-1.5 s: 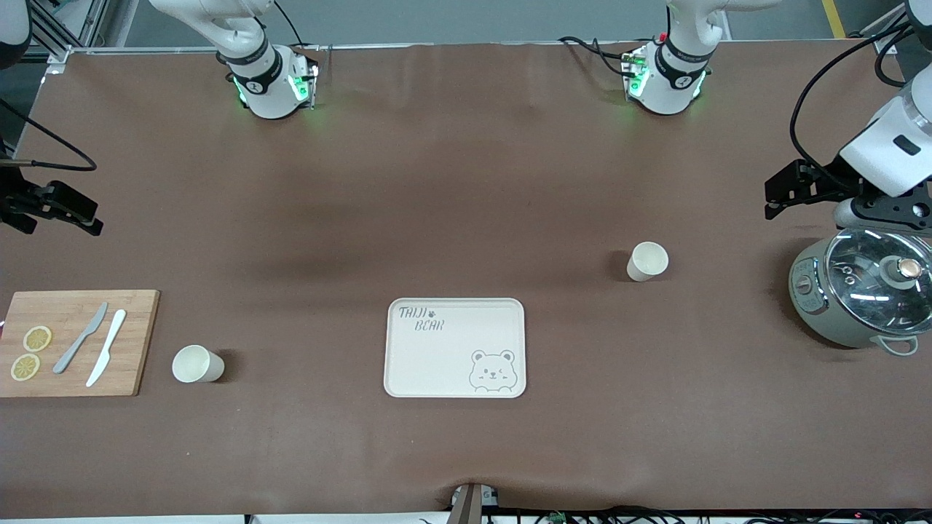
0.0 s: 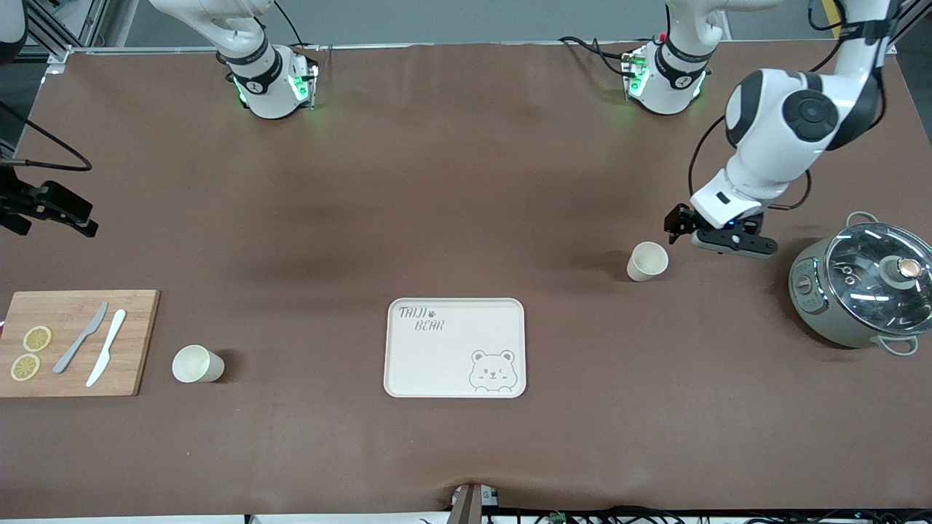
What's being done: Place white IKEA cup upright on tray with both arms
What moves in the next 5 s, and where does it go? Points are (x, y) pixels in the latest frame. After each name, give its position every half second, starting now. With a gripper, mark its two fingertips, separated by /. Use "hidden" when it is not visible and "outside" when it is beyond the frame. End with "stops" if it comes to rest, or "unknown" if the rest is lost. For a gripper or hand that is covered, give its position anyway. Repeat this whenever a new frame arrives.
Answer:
white cup: (197, 364) (197, 364) (197, 364) (197, 364) (199, 365) (206, 367) (218, 369) (240, 369) (296, 360) (352, 352) hidden
white cup: (647, 262) (647, 262) (647, 262) (647, 262) (648, 266) (626, 276) (578, 291) (538, 304) (516, 317) (495, 329) (490, 332)
robot's left gripper: (673, 241)/(718, 249) (652, 247)/(692, 255) (643, 259)/(681, 267) (648, 264)/(672, 269) (659, 269)/(660, 270) (649, 280)/(651, 280) (592, 290)/(594, 290) (548, 309)/(550, 309) (517, 322)/(519, 322) (504, 334)/(506, 334) (503, 336)/(504, 336)
robot's right gripper: (32, 231)/(93, 232) (59, 256)/(117, 257) (99, 299)/(151, 300) (155, 343)/(199, 343) (190, 359)/(231, 358) (211, 360)/(237, 358) (220, 365)/(221, 365) (247, 369)/(249, 369) (306, 360)/(308, 360) (367, 348)/(369, 348) (403, 343)/(405, 343)

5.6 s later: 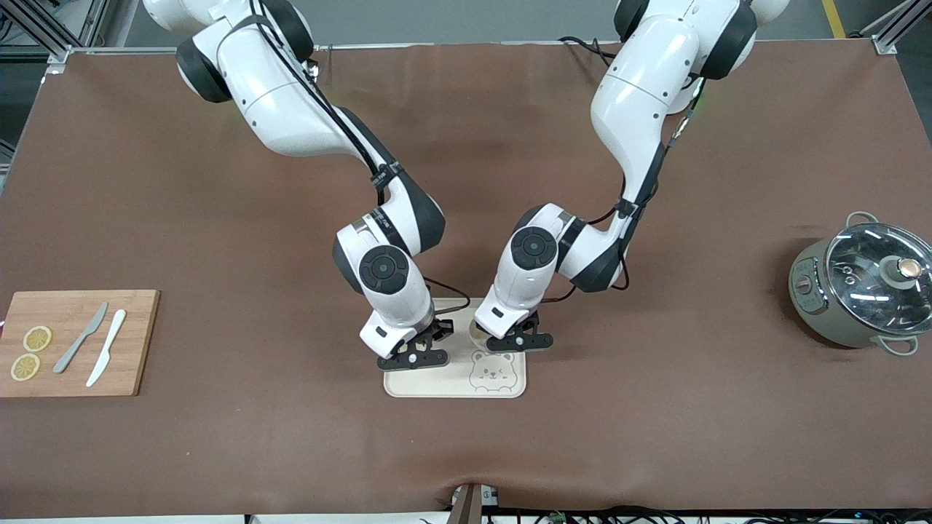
robot's left gripper: (499, 335)/(502, 335) (486, 337)/(516, 334) (495, 336)/(535, 330) (528, 335)/(572, 330) (584, 342)/(632, 344) (664, 340)/(713, 348) (706, 326)/(757, 337) (773, 252)/(833, 263) (797, 211)/(861, 220) (776, 178)/(838, 189) (775, 185)/(835, 196)
robot's right gripper: (426, 343)/(428, 342) (426, 343)/(428, 342) (419, 346)/(437, 344) (410, 350)/(442, 347) (391, 353)/(427, 351) (320, 364)/(366, 369) (230, 359)/(277, 368) (151, 342)/(198, 354) (93, 298)/(142, 306) (67, 236)/(119, 243) (39, 215)/(96, 221)

